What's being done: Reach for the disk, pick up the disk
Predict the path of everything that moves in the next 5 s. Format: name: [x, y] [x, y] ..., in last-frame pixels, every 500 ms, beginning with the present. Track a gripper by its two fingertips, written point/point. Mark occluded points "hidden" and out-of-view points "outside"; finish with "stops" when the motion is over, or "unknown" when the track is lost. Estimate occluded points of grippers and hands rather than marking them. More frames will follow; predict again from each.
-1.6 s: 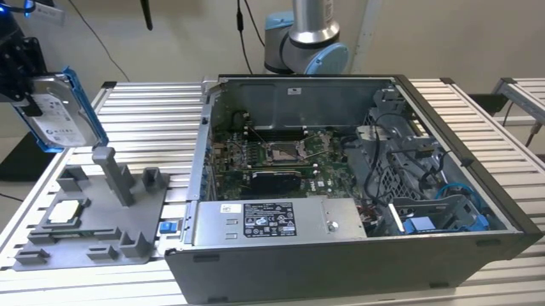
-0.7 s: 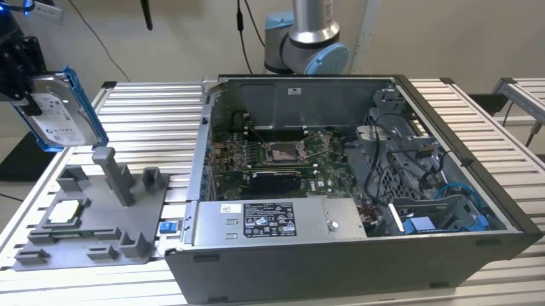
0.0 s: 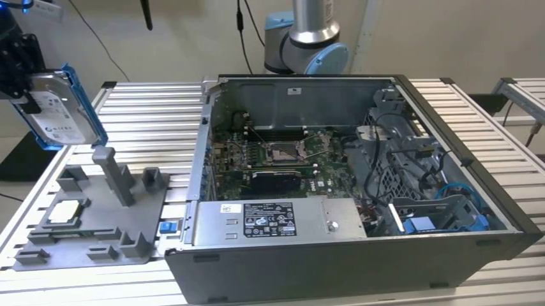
hard disk in blue caddy: [57, 108] [52, 99] [45, 87] [37, 74] [30, 61] [25, 51] [21, 43] [23, 43] [27, 43] [40, 43] [52, 42]
gripper: [40, 107]/[40, 107] [35, 99]/[35, 99] [27, 87]/[27, 87] [18, 74]/[18, 74] [10, 61]/[10, 61] [3, 50]/[3, 50] outside outside [5, 42]/[5, 42] [19, 42]/[19, 42] [33, 41]/[33, 41]

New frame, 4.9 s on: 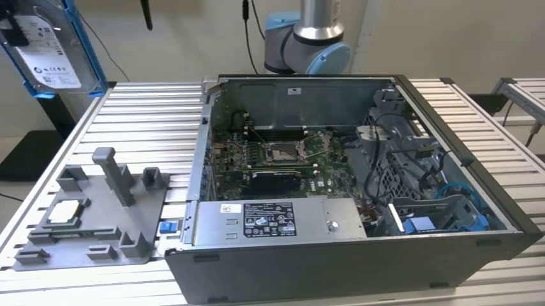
hard disk in blue caddy: [49, 43] [65, 42] [80, 42] [95, 42] [108, 41] [121, 41] [136, 41] [150, 40] [162, 40] [174, 40] [189, 40]
gripper: [31, 41]/[31, 41] [45, 41]/[45, 41] [60, 41]/[60, 41] [75, 41]/[75, 41] [89, 41]/[89, 41] [104, 41]/[104, 41] [118, 41]/[118, 41] [133, 40]/[133, 40] [147, 40]/[147, 40] [161, 39]/[161, 39] [175, 39]/[175, 39]

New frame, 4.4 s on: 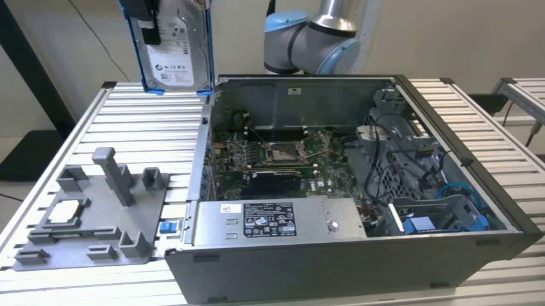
hard disk in blue caddy: [171, 40] [186, 40] [202, 39] [217, 39] [229, 38] [240, 38] [253, 37] [268, 37] [277, 36] [285, 35] [293, 34]
gripper: [158, 40]/[158, 40] [172, 39]/[172, 39] [186, 39]/[186, 39] [198, 38]/[198, 38] [210, 38]/[210, 38] [222, 38]/[222, 38] [234, 37]/[234, 37] [247, 37]/[247, 37] [258, 37]/[258, 37] [266, 36]/[266, 36] [274, 35]/[274, 35]

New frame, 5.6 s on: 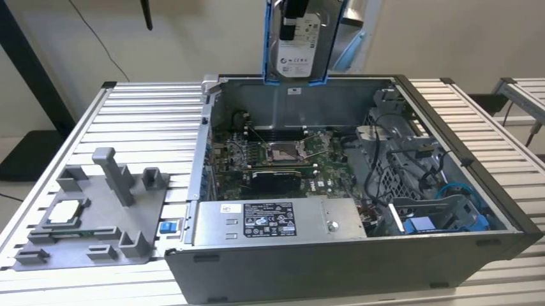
hard disk in blue caddy: [302, 33] [317, 33] [329, 32] [340, 32] [349, 32] [359, 32] [368, 32] [377, 32] [385, 31] [387, 31] [390, 31]
gripper: [285, 35]/[285, 35] [297, 35]/[297, 35] [311, 35]/[311, 35] [321, 35]/[321, 35] [331, 35]/[331, 35] [342, 35]/[342, 35] [355, 35]/[355, 35] [363, 35]/[363, 35] [369, 35]/[369, 35] [375, 35]/[375, 35] [379, 35]/[379, 35]

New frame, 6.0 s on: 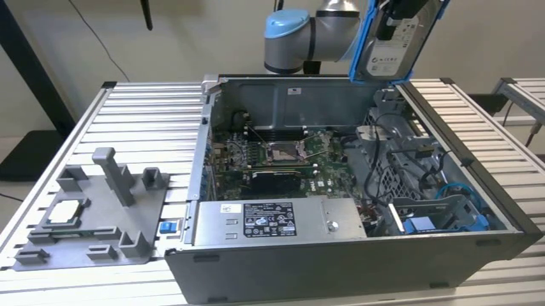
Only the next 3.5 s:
hard disk in blue caddy: [396, 31] [398, 33] [401, 35] [404, 39] [409, 43] [413, 48] [416, 50] [420, 53]
gripper: [379, 35]/[379, 35] [380, 35]/[380, 35] [383, 38]/[383, 38] [386, 42]/[386, 42] [391, 46]/[391, 46] [394, 50]/[394, 50] [397, 53]/[397, 53] [399, 55]/[399, 55]

